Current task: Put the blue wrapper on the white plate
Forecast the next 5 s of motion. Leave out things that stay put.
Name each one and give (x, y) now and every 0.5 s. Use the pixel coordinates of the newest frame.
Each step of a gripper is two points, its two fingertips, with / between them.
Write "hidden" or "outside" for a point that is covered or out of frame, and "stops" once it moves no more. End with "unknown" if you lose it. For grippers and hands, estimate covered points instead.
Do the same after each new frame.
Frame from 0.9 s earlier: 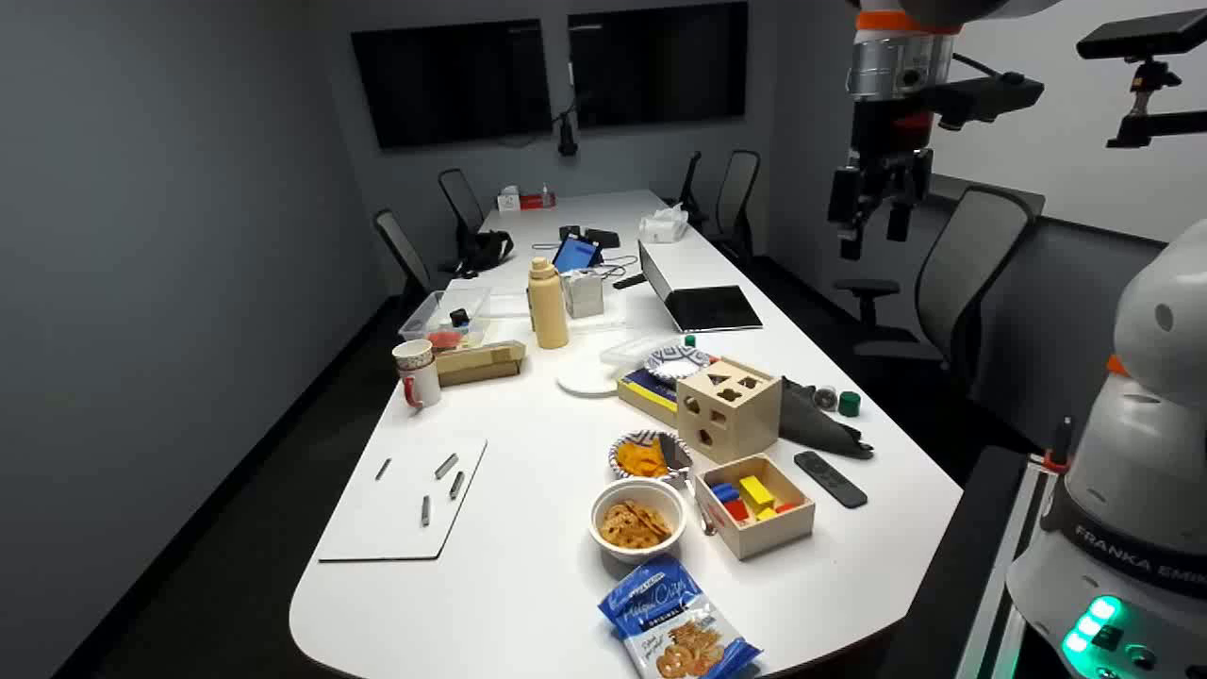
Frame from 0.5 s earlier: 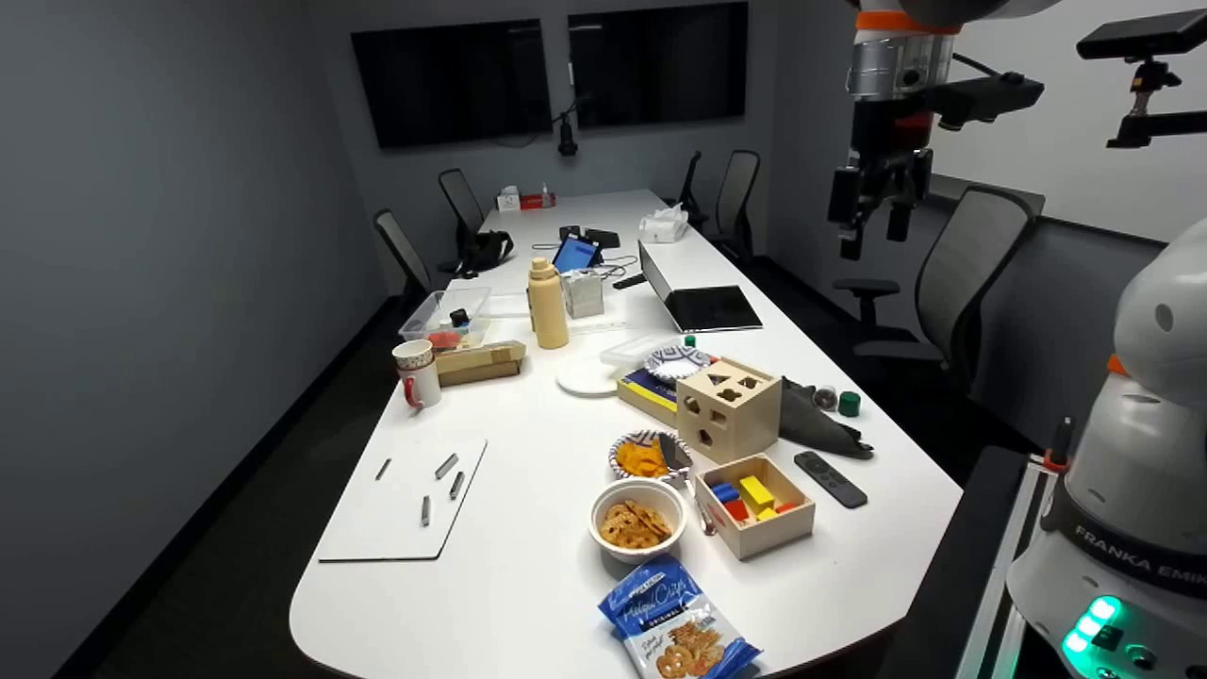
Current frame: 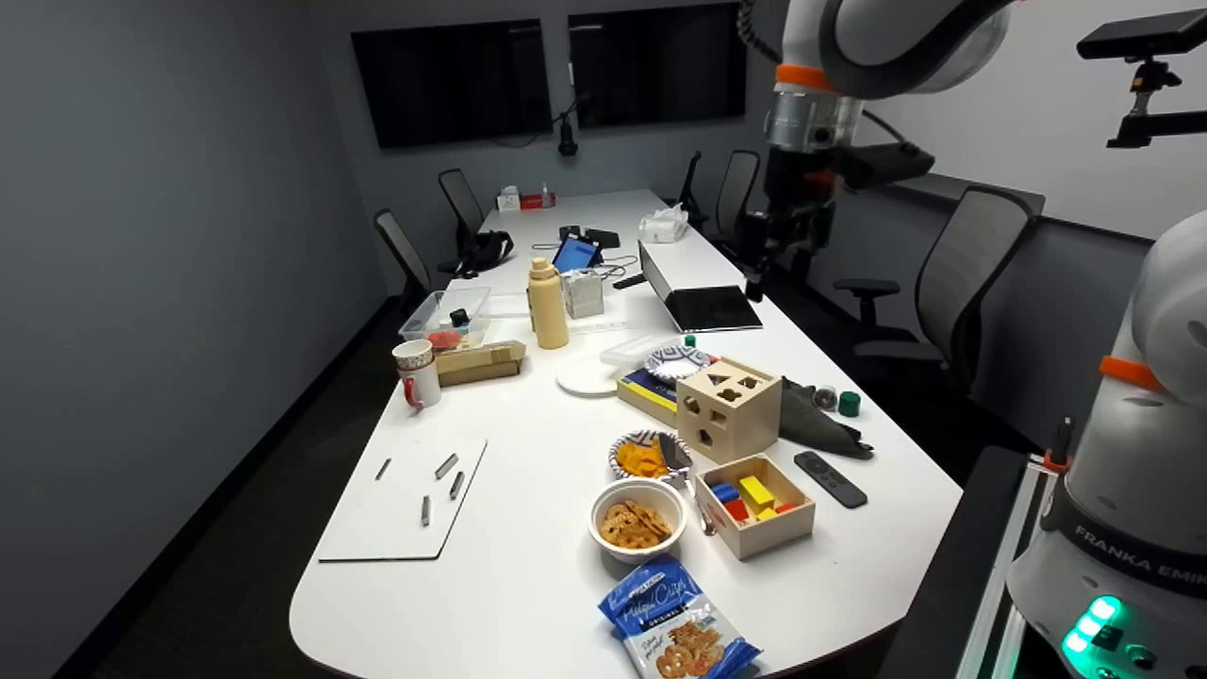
blue snack wrapper: (679, 628) (679, 628) (679, 628) (679, 628) (679, 628) (666, 625) (681, 621) (670, 514) (670, 419) (650, 383) (649, 362)
gripper: (796, 283)/(756, 300) (721, 423)/(680, 448) (742, 581)/(691, 617) (742, 627)/(687, 664) (736, 630)/(683, 666) (704, 635)/(679, 650) (714, 627)/(713, 628) (701, 512)/(700, 513) (696, 425)/(695, 426) (668, 393)/(667, 393) (661, 367)/(660, 367)

